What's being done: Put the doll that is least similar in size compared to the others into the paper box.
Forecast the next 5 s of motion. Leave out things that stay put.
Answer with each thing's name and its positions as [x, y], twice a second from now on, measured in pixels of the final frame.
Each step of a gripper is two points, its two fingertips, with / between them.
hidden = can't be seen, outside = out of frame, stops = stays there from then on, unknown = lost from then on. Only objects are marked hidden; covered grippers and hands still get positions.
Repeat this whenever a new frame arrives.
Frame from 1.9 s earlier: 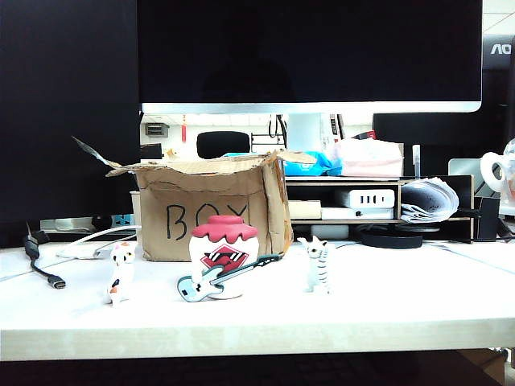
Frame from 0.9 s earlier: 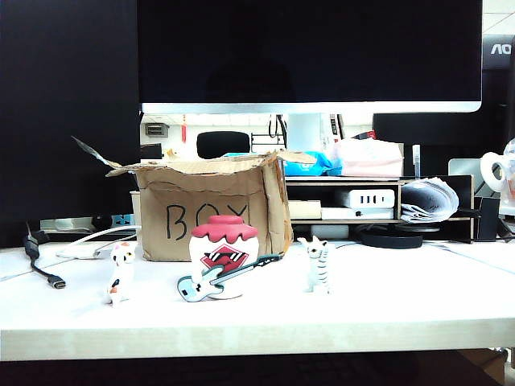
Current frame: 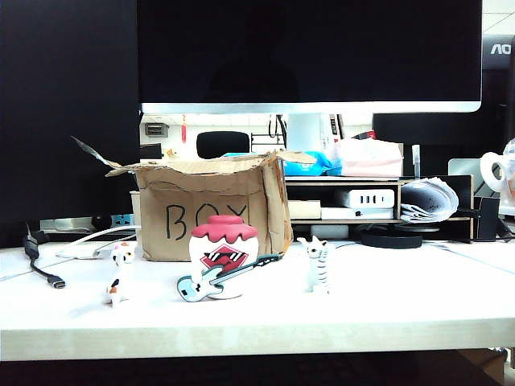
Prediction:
white jar-shaped doll with pink lid and guitar: [224, 260] [224, 260] [224, 260] [224, 260] [224, 260] [224, 260] [226, 259] [247, 254] [262, 255] [261, 255] [242, 254]
robot's left gripper: outside [33, 238]/[33, 238] stops
robot's right gripper: outside outside outside outside [244, 142]/[260, 150] [191, 187]/[238, 183] [177, 242]/[225, 223] [189, 268]/[235, 241] [206, 275]/[250, 243] [209, 274]/[251, 242] [217, 234]/[259, 206]

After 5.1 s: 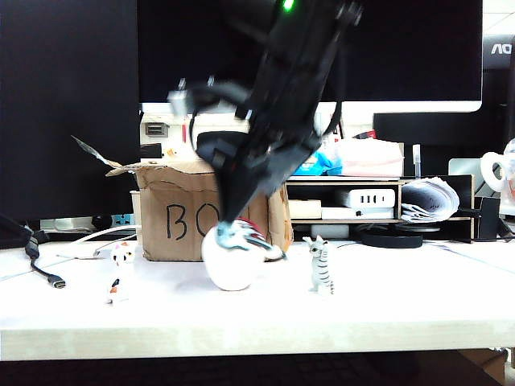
white jar-shaped doll with pink lid and guitar: [236, 254] [245, 253] [249, 254] [250, 254] [251, 254] [252, 254] [254, 254] [257, 243] [228, 171] [194, 76] [209, 99]
robot's right gripper: [220, 223]/[263, 197] [225, 131]/[271, 117] [216, 153]/[265, 140] [212, 232]/[263, 212] [208, 262]/[264, 241] [209, 264]/[269, 248] [218, 262]/[265, 250] [226, 256]/[274, 245] [173, 177]/[225, 180] [153, 55]/[202, 70] [198, 89]/[236, 98]

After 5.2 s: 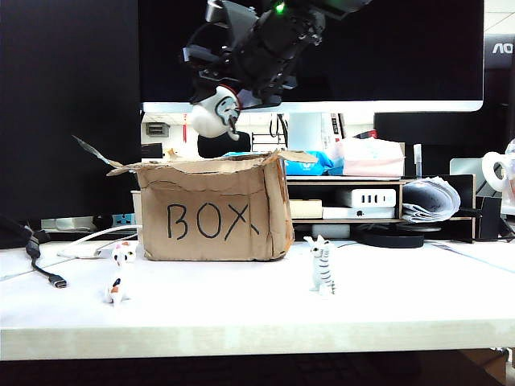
white jar-shaped doll with pink lid and guitar: [216, 112] [217, 138] hidden hidden hidden hidden hidden hidden hidden hidden hidden
robot's left gripper: [33, 238]/[33, 238] [33, 237]/[33, 237] [33, 237]/[33, 237] [33, 237]/[33, 237] [33, 238]/[33, 238] [28, 237]/[28, 237] outside outside stops
robot's right gripper: [188, 96]/[225, 104] [187, 101]/[225, 108] [180, 92]/[230, 101] [216, 58]/[216, 58] [255, 10]/[256, 11] outside outside outside [345, 8]/[346, 9] outside outside

